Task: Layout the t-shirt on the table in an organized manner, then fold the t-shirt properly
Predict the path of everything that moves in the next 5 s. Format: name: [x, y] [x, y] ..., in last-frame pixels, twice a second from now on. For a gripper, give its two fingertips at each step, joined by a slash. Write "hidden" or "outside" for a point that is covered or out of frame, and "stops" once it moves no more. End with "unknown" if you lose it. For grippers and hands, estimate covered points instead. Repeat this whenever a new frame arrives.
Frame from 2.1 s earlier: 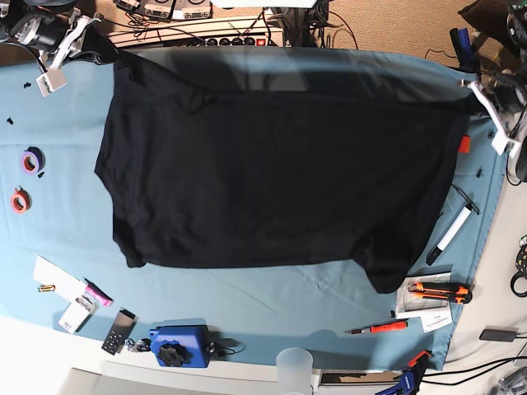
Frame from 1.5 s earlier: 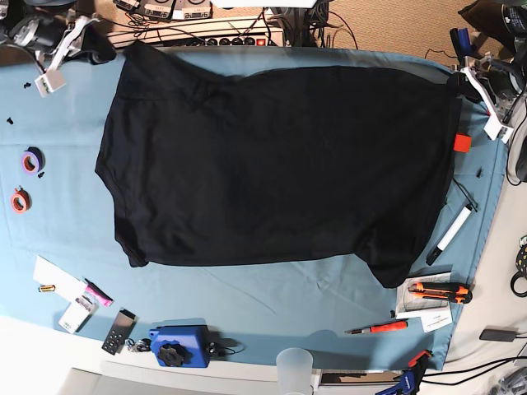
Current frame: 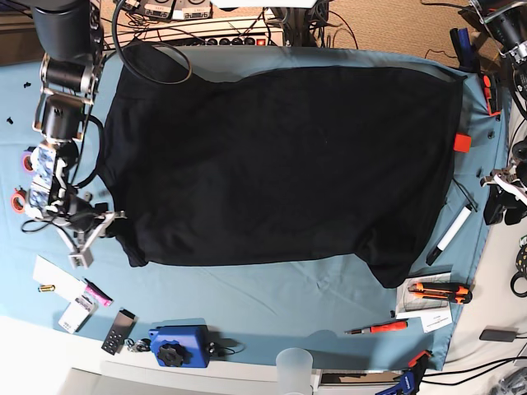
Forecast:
robot's left gripper: [506, 227]/[487, 226] [497, 227]/[497, 227] [494, 225]/[493, 225] [452, 222]/[435, 219] [436, 245]/[416, 240] [467, 246]/[447, 242] [465, 245]/[446, 242] [465, 246]/[446, 242] [465, 245]/[446, 242] [460, 245]/[441, 242] [460, 245]/[441, 242]
robot's right gripper: [116, 226]/[112, 226] [141, 209]/[140, 209] [154, 160]/[154, 160] [141, 165]/[130, 171] [124, 179]/[112, 184] [132, 223]/[121, 223] [149, 212]/[149, 212] [141, 212]/[141, 212] [141, 223]/[122, 225] [156, 254]/[139, 253] [162, 237]/[157, 236]

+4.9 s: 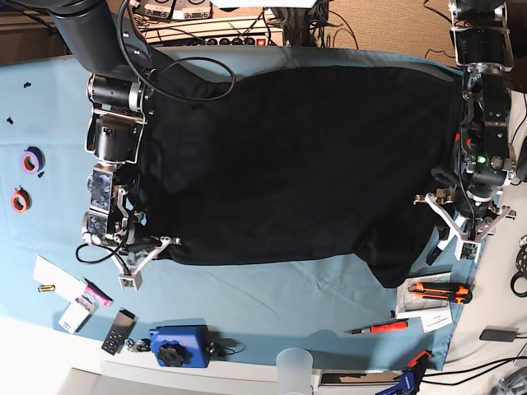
black t-shirt: [282, 165] [284, 164] [293, 155] [304, 145] [304, 145] [304, 145] [304, 145] [298, 146] [278, 159] [258, 173] [254, 177]
robot's left gripper: [460, 245]/[441, 242] [460, 245]/[441, 242] [462, 245]/[443, 242] [502, 221]/[484, 223] outside/[519, 221] outside/[512, 225] outside/[512, 225] [525, 222]/[510, 225] [456, 237]/[439, 235] [401, 263]/[382, 257] [380, 298]/[362, 295]
robot's right gripper: [163, 239]/[156, 238] [166, 241]/[162, 242] [165, 153]/[161, 155] [184, 121]/[175, 128] [186, 132]/[177, 140] [151, 175]/[140, 177] [160, 165]/[160, 166] [156, 210]/[156, 210] [104, 293]/[104, 293] [63, 337]/[62, 337] [100, 288]/[85, 289]

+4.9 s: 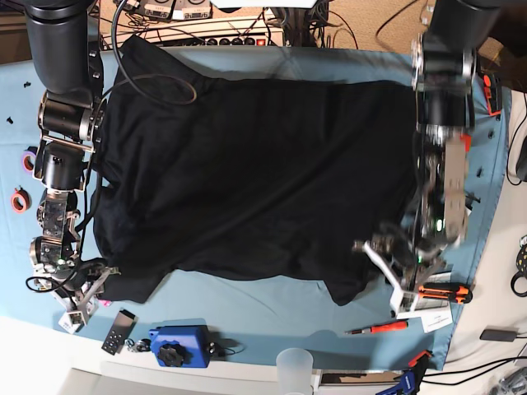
robot's left gripper: [385, 285]/[367, 282] [366, 314]/[350, 311] [351, 297]/[335, 290] [368, 288]/[367, 288] [398, 300]/[398, 300] [391, 272]/[390, 272] [413, 219]/[412, 219] [486, 166]/[485, 166] [514, 148]/[513, 148] stops
robot's right gripper: [98, 287]/[83, 288] [116, 303]/[100, 302] [122, 277]/[106, 276] [127, 254]/[111, 254] [128, 259]/[113, 259] [115, 266]/[105, 262] [98, 217]/[88, 216] [112, 120]/[97, 125] [142, 50]/[127, 53] [158, 58]/[143, 67] [149, 57]/[147, 58]

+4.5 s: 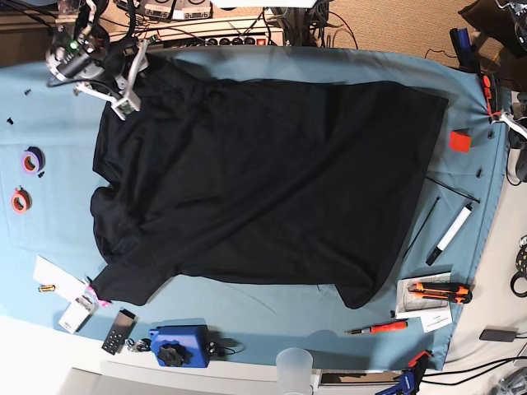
black t-shirt: [258, 180] [257, 180] [257, 180] [256, 180] [256, 180] [254, 182] [254, 187] [249, 205] [246, 216] stops
robot's left gripper: [513, 150]/[513, 150] [514, 151]/[513, 151] [492, 136]/[491, 135] [454, 121]/[438, 119] [441, 119]/[427, 120] [430, 101]/[429, 101] [442, 121]/[441, 121] [449, 158]/[448, 158] [414, 208]/[413, 208] [416, 214]/[415, 214] [424, 218]/[407, 217]
robot's right gripper: [158, 58]/[143, 67] [149, 57]/[147, 58] [160, 66]/[158, 68] [154, 68]/[152, 70] [154, 68]/[152, 70] [123, 98]/[121, 99] [73, 106]/[71, 106] [81, 136]/[79, 136] [78, 186]/[77, 186] [101, 209]/[99, 209] [105, 230]/[94, 230]

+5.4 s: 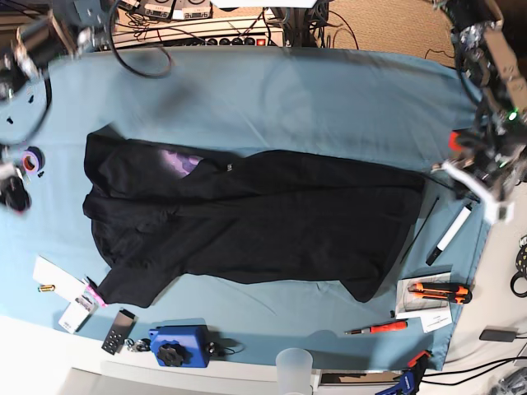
black t-shirt: [247, 217] [247, 217] [248, 217] [248, 217] [248, 216] [248, 215] [243, 199] [239, 183] [244, 170] stops
small red block: [460, 142] hidden hidden hidden hidden hidden hidden [471, 136] hidden hidden [473, 132]
robot's left gripper: [474, 199]/[456, 200] [485, 189]/[468, 189] [484, 189]/[467, 190] [425, 180]/[410, 178] [416, 191]/[400, 190] [390, 175]/[388, 175] [410, 167]/[408, 167] [407, 133]/[406, 133] [417, 115]/[415, 115] [433, 126]/[416, 121] [460, 178]/[440, 174]
robot's right gripper: [30, 204]/[20, 201] [76, 140]/[67, 136] [109, 153]/[99, 149] [122, 153]/[113, 150] [126, 150]/[116, 148] [112, 145]/[111, 144] [67, 153]/[66, 153] [53, 129]/[52, 129] [72, 101]/[71, 100] [49, 121]/[41, 119] [29, 185]/[19, 182]

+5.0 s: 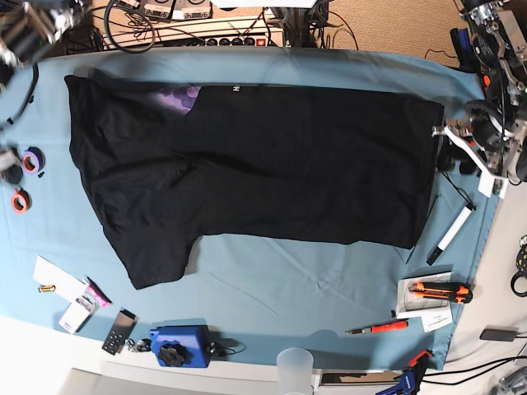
black t-shirt: [244, 170] [244, 170] [244, 169] [247, 167] [259, 160] stops
robot's left gripper: [460, 178]/[440, 174] [461, 182]/[441, 179] [462, 183]/[442, 180] [462, 183]/[442, 180] [462, 186]/[442, 183] [462, 186]/[442, 183] [462, 186]/[442, 183] [462, 186]/[442, 183] [442, 203]/[422, 198] [419, 248]/[401, 245] [406, 244]/[403, 244]
robot's right gripper: [29, 185]/[19, 182] [90, 224]/[79, 223] [109, 211]/[108, 211] [113, 205]/[112, 205] [117, 148]/[116, 148] [75, 189]/[61, 189] [99, 192]/[88, 189] [132, 198]/[123, 195] [152, 198]/[142, 197] [152, 197]/[142, 196] [147, 196]/[146, 195]

